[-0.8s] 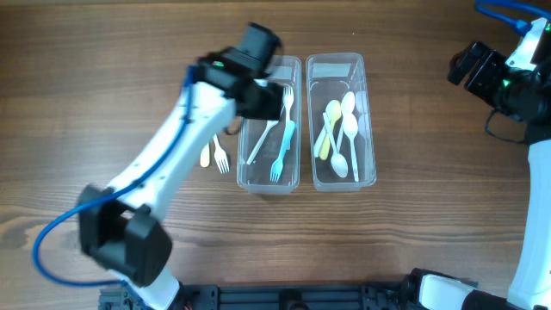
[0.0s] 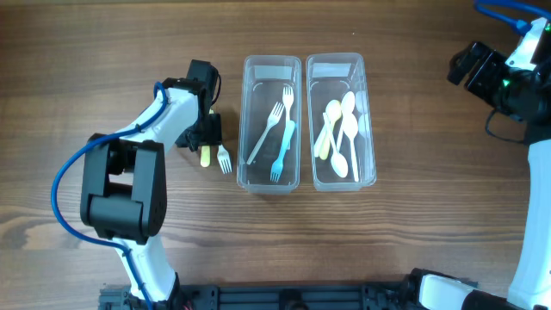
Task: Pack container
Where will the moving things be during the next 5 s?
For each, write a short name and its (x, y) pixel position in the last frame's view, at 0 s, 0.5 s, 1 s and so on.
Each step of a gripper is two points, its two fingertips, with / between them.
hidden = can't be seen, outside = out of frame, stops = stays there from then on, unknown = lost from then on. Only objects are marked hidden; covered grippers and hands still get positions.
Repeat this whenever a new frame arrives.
yellow plastic fork: (207, 135) (201, 132) (208, 133) (236, 140) (252, 144) stops
white plastic fork: (219, 144) (219, 144) (219, 144) (219, 144) (219, 144) (221, 143) (234, 142) (263, 141) (280, 139) stops
robot's left gripper: (192, 143)/(212, 143) (201, 142)/(202, 142) (209, 108)/(210, 109) (260, 122)/(279, 124) (194, 112)/(220, 104) (213, 142)/(232, 138) (219, 150)/(219, 150) (267, 95)/(268, 95) (252, 98)/(275, 100) (211, 125)/(227, 123) (229, 132)/(245, 132)
robot's right gripper: (454, 60)/(497, 85) (454, 60)/(497, 85) (454, 60)/(497, 85) (454, 60)/(497, 85) (454, 60)/(497, 85) (454, 60)/(497, 85) (454, 60)/(497, 85) (454, 60)/(497, 85) (454, 60)/(497, 85) (439, 75)/(476, 104) (363, 125)/(388, 139)

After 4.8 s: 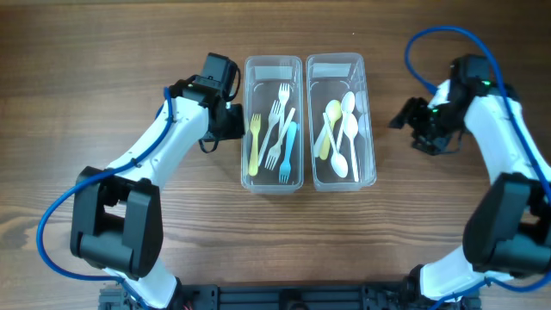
robot's left gripper: (222, 132)/(237, 131) (211, 135)/(222, 134) (112, 121)/(172, 114) (111, 145)/(171, 138) (111, 145)/(171, 138) (111, 145)/(171, 138) (111, 145)/(171, 138) (111, 145)/(171, 138) (84, 140)/(143, 125) (128, 177)/(170, 166) (143, 188)/(181, 177)
robot's right gripper: (393, 125)/(414, 143) (366, 117)/(394, 128) (419, 100)/(477, 91) (428, 146)/(494, 128) (430, 147)/(496, 131) (389, 180)/(438, 169) (378, 183)/(422, 173) stops

